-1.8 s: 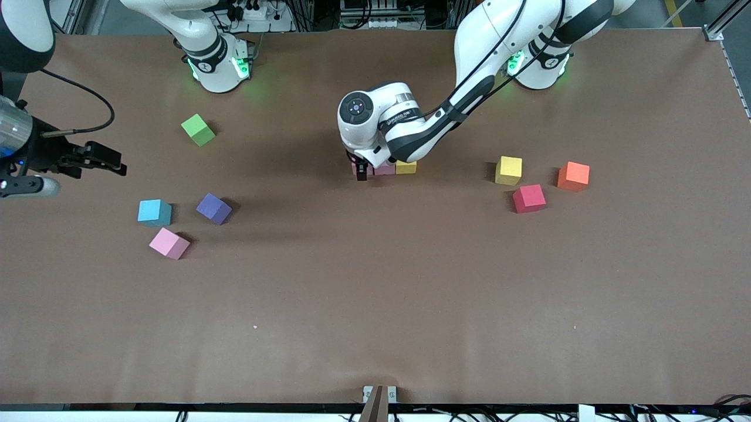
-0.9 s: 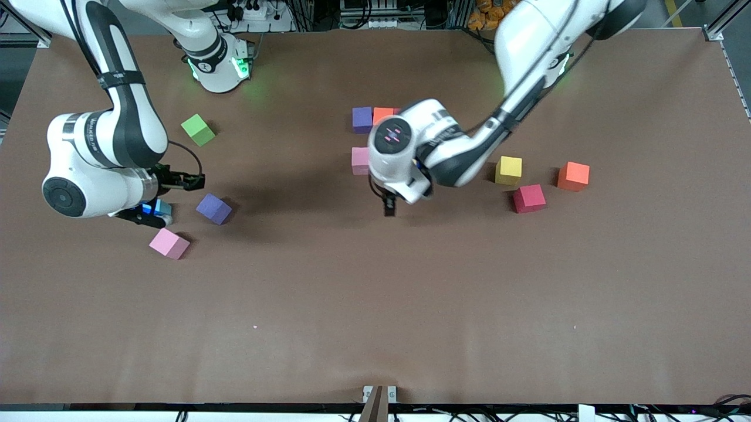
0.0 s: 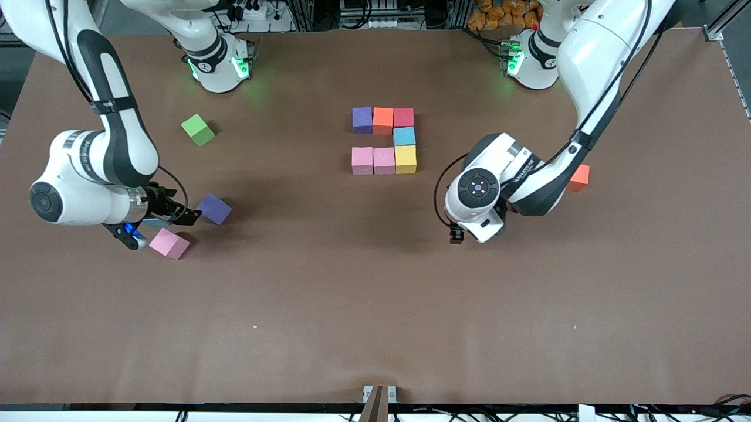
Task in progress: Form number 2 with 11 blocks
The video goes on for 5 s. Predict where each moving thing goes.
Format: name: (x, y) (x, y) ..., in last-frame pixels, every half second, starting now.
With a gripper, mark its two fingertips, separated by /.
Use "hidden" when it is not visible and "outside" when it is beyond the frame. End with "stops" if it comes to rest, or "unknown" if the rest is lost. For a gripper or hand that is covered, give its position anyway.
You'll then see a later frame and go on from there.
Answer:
purple cube: (214, 209) (214, 209) (216, 210) (217, 210) (217, 210) (218, 207) (235, 201) (268, 196) (306, 192) (343, 188) (360, 184)
robot's left gripper: (455, 233)/(456, 201) (478, 223)/(483, 192) (497, 216)/(511, 188) (505, 214)/(528, 193) (503, 208)/(532, 195) (517, 208)/(547, 199) (517, 206)/(547, 198) (515, 205)/(545, 197) (516, 205)/(546, 197) (520, 204)/(541, 199) (523, 209)/(543, 204)
robot's right gripper: (175, 194)/(199, 213) (191, 196)/(215, 211) (200, 200)/(224, 212) (200, 200)/(224, 212) (203, 202)/(222, 212) (206, 204)/(219, 210) (215, 198)/(230, 203) (268, 193)/(284, 195) (313, 186)/(331, 187) (341, 183)/(357, 184) (352, 182)/(369, 182)

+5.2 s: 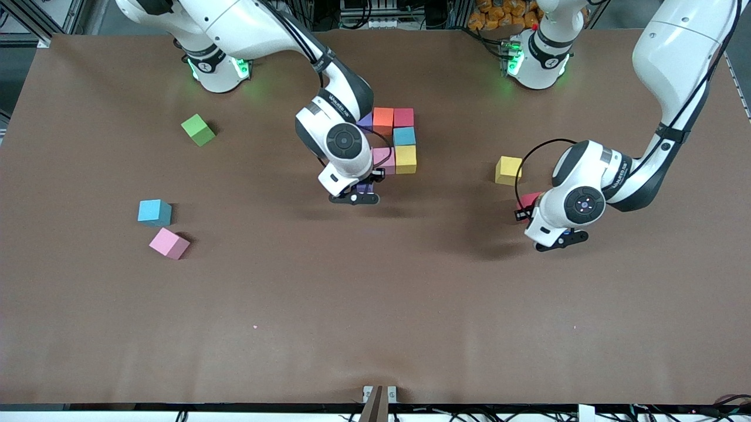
red cube: (529, 205) (513, 210) (501, 210) (496, 214) (494, 215) (492, 217) (466, 217) (430, 218) hidden hidden hidden
robot's left gripper: (523, 214)/(543, 208) (504, 217)/(522, 212) (494, 219)/(512, 213) (490, 222)/(508, 216) (490, 223)/(508, 217) (489, 224)/(506, 217) (464, 226)/(481, 219) (421, 226)/(438, 218) (391, 228)/(408, 221) (373, 226)/(390, 219) (361, 214)/(378, 208)
robot's right gripper: (353, 181)/(370, 181) (353, 180)/(370, 180) (353, 180)/(369, 180) (355, 178)/(371, 177) (354, 178)/(372, 177) (350, 180)/(380, 178) (336, 180)/(369, 180) (259, 186)/(298, 190) (181, 209)/(219, 206) (69, 185)/(113, 177) (67, 180)/(111, 171)

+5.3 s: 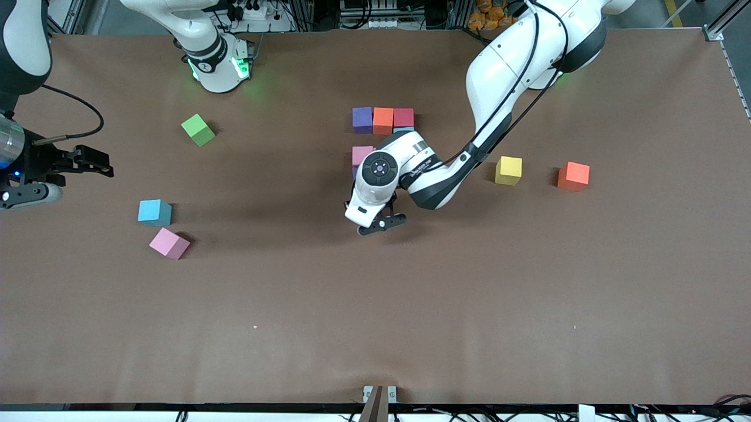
robot's left gripper: (359, 211)/(376, 206) (360, 210)/(377, 205) (360, 208)/(377, 203) (358, 204)/(375, 200) (353, 204)/(381, 196) (350, 206)/(379, 198) (364, 209)/(394, 199) (404, 214)/(434, 200) (448, 203)/(478, 190) (474, 189)/(504, 179) (484, 172)/(515, 168)
robot's right gripper: (66, 182)/(110, 173) (66, 184)/(110, 176) (66, 186)/(110, 175) (65, 188)/(111, 174) (64, 188)/(110, 174) (64, 189)/(109, 173) (53, 191)/(98, 174) (85, 186)/(122, 163) (120, 205)/(151, 179) (135, 231)/(161, 205) (138, 251)/(163, 226)

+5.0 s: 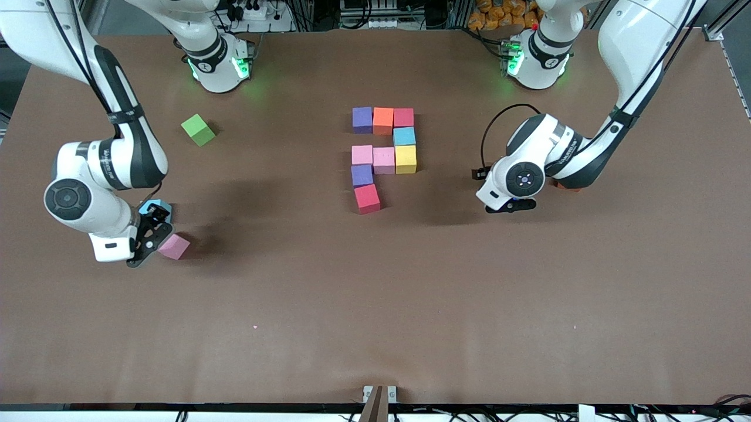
pink cube: (169, 244) (169, 244) (171, 244) (177, 245) (182, 246) (218, 231) (273, 207) (328, 183) (370, 177) (392, 183) (398, 192)
yellow cube: hidden (508, 170) (508, 170) (509, 169) (509, 169) (513, 170) (520, 173) (527, 175) (531, 179) (531, 182) (527, 184)
robot's left gripper: (483, 172)/(514, 168) (493, 171)/(524, 170) (497, 174)/(528, 175) (493, 175)/(523, 177) (492, 174)/(522, 176) (493, 174)/(520, 175) (498, 174)/(515, 174) (514, 180)/(532, 179) (528, 191)/(546, 184) (523, 194)/(540, 185) (522, 196)/(538, 187)
robot's right gripper: (138, 250)/(163, 225) (145, 255)/(169, 230) (150, 255)/(173, 232) (154, 256)/(174, 235) (165, 252)/(180, 238) (200, 244)/(217, 234) (266, 210)/(284, 211) (320, 174)/(336, 187) (368, 164)/(378, 181) (391, 172)/(399, 189) (397, 182)/(401, 199)

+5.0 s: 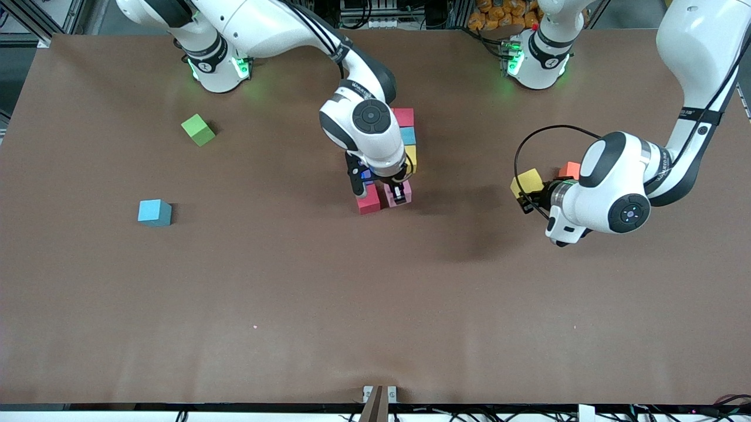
yellow cube: (527, 184) (521, 185) (518, 185) (518, 184) (516, 184) (515, 184) (515, 184) (515, 185) (511, 189) (503, 195) (485, 199)
robot's left gripper: (522, 196)/(538, 187) (516, 197)/(532, 188) (513, 197)/(530, 187) (513, 196)/(529, 187) (511, 196)/(527, 187) (510, 196)/(526, 187) (510, 196)/(526, 187) (509, 197)/(526, 187) (508, 201)/(524, 191) (501, 207)/(516, 196) (483, 212)/(496, 198)
robot's right gripper: (396, 182)/(401, 199) (399, 187)/(402, 204) (396, 189)/(399, 206) (392, 188)/(395, 204) (391, 188)/(394, 204) (390, 187)/(393, 204) (386, 187)/(389, 204) (386, 188)/(388, 204) (379, 181)/(383, 209) (381, 182)/(385, 210) (380, 173)/(386, 204)

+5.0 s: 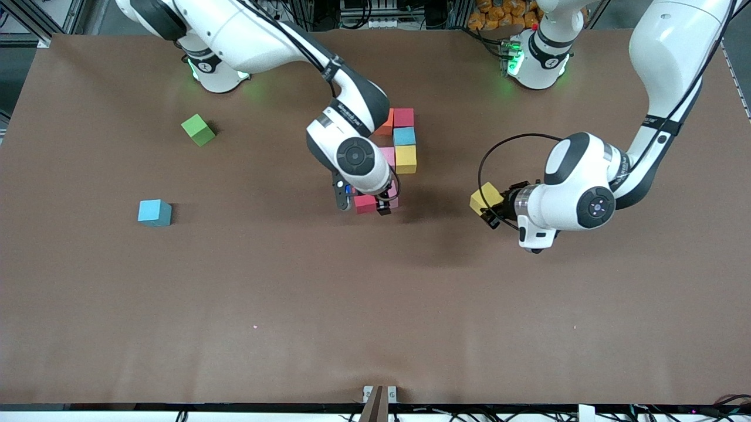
yellow cube: (486, 199) (461, 198) (438, 209) (428, 203) (419, 197) (412, 192) stops
robot's left gripper: (484, 212)/(497, 198) (460, 210)/(470, 195) (438, 220)/(442, 203) (424, 213)/(424, 197) (422, 208)/(420, 192) (416, 200)/(415, 184) (416, 201)/(414, 186) (414, 201)/(412, 185) (414, 206)/(413, 190) (415, 210)/(412, 183) (417, 210)/(414, 182)
robot's right gripper: (380, 174)/(386, 204) (327, 168)/(341, 202) (222, 160)/(247, 192) (101, 149)/(138, 166) (52, 153)/(96, 157) (54, 154)/(98, 158) stops

